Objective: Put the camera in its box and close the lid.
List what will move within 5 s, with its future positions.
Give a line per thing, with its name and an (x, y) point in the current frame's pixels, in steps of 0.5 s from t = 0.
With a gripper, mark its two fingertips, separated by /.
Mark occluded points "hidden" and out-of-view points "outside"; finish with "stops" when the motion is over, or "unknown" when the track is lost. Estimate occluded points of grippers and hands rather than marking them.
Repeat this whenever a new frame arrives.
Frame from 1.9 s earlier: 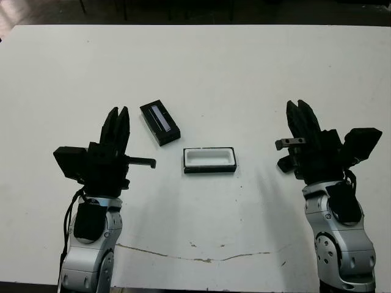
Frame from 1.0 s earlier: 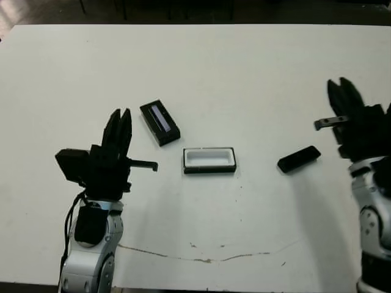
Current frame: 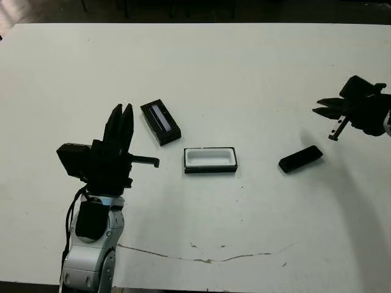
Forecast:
small black camera: (300, 159) (300, 159) (300, 159) (299, 163) (301, 170) (298, 180) (295, 188) stops
right gripper: (312, 110)/(316, 102) (307, 130)/(309, 122) (306, 139)/(308, 131) (306, 150)/(307, 142) (313, 162)/(314, 154) (307, 176)/(307, 168) (305, 181)/(305, 172) (313, 159)/(318, 151) (320, 150)/(330, 146) (310, 167)/(339, 160) (291, 177)/(339, 164)

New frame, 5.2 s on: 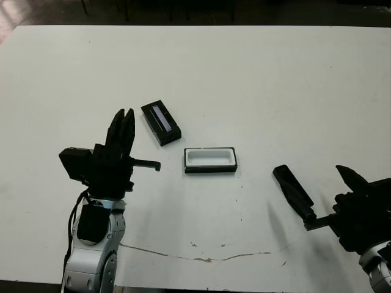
small black camera: (293, 188) (293, 188) (293, 188) (293, 188) (291, 186) (295, 175) (291, 123) (259, 112) (238, 128) (230, 136) (223, 143)
right gripper: (283, 181)/(336, 165) (273, 191)/(324, 177) (267, 198)/(314, 187) (274, 196)/(306, 188) (282, 193)/(301, 188) (285, 183)/(305, 176) (282, 135)/(302, 121) (259, 124)/(269, 104) (243, 139)/(246, 118) (236, 146)/(237, 126) (228, 153)/(229, 133)

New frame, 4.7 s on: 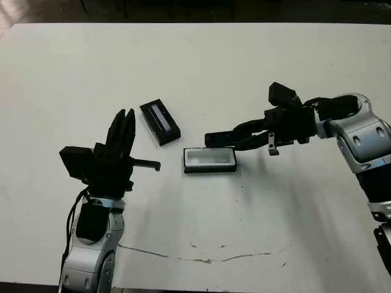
small black camera: (227, 139) (220, 146) (215, 149) (212, 150) (210, 149) (211, 150) (213, 151) (215, 153) (217, 146) (214, 152) (214, 152)
left gripper: (123, 110)/(132, 109) (126, 111)/(134, 111) (125, 114)/(133, 114) (124, 114)/(133, 113) (124, 115)/(133, 114) (125, 115)/(134, 114) (126, 115)/(135, 114) (127, 114)/(136, 114) (128, 114)/(137, 113) stops
right gripper: (233, 149)/(233, 129) (225, 156)/(225, 136) (221, 158)/(220, 139) (217, 159)/(216, 140) (216, 158)/(216, 139) (218, 159)/(217, 140) (220, 160)/(219, 141) (223, 161)/(221, 142) (226, 156)/(222, 136) (225, 159)/(219, 139) (224, 159)/(218, 140)

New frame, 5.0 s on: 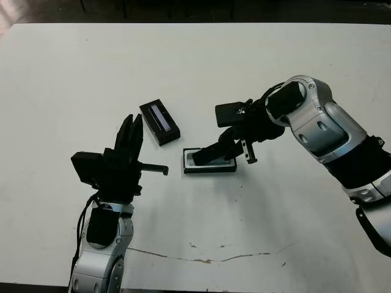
small black camera: (214, 152) (208, 152) (208, 155) (209, 157) stops
left gripper: (131, 114)/(140, 114) (129, 115)/(138, 114) (129, 115)/(137, 114) (128, 115)/(137, 115) (127, 115)/(135, 115) (125, 116)/(134, 115) (124, 115)/(133, 115) (124, 114)/(133, 114) (124, 115)/(133, 114) (121, 113)/(130, 112) (120, 91)/(129, 92)
right gripper: (224, 159)/(218, 140) (219, 160)/(213, 140) (215, 168)/(205, 142) (211, 178)/(197, 144) (213, 154)/(214, 106) (225, 126)/(249, 79) (231, 124)/(252, 102) (222, 127)/(231, 117) (221, 146)/(228, 139) (230, 158)/(237, 152) (256, 139)/(264, 135)

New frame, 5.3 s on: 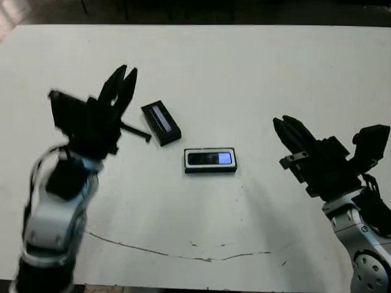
black box lid with purple stripe: (161, 123) (161, 123) (161, 123) (157, 123) (149, 123) (141, 124) stops
left gripper: (125, 65)/(136, 68) (186, 43)/(189, 53) (176, 90)/(175, 98) (167, 118)/(164, 124) (159, 116)/(156, 122) (152, 115)/(148, 119) (140, 78)/(144, 83) (126, 32)/(141, 39) (112, 82)/(153, 83) (101, 100)/(153, 100) (106, 110)/(157, 107)
right gripper: (274, 118)/(283, 116) (275, 103)/(284, 100) (278, 106)/(288, 104) (280, 108)/(289, 106) (278, 108)/(287, 106) (276, 108)/(285, 106) (273, 111)/(282, 109) (270, 114)/(279, 113) (266, 117)/(275, 115) (263, 120)/(271, 118) (261, 121)/(270, 120)

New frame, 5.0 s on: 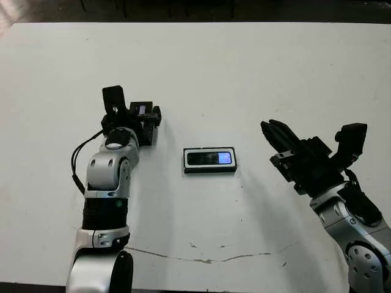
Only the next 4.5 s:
black box lid with purple stripe: (139, 124) (139, 124) (137, 122) (137, 119) (137, 121) (136, 121) (140, 107) (161, 93) (178, 107) (187, 135)
left gripper: (106, 110)/(157, 107) (112, 105)/(159, 111) (102, 112)/(153, 112) (108, 120)/(157, 120) (116, 122)/(158, 124) (119, 124)/(151, 122) (127, 108)/(156, 111) (145, 86)/(169, 108) (163, 92)/(178, 127) (176, 117)/(184, 152)
right gripper: (261, 121)/(270, 120) (262, 123)/(271, 121) (263, 122)/(271, 120) (263, 121)/(271, 119) (263, 121)/(271, 119) (263, 121)/(271, 119) (263, 123)/(272, 121) (280, 117)/(288, 115) (290, 114)/(299, 113) (287, 114)/(296, 112)

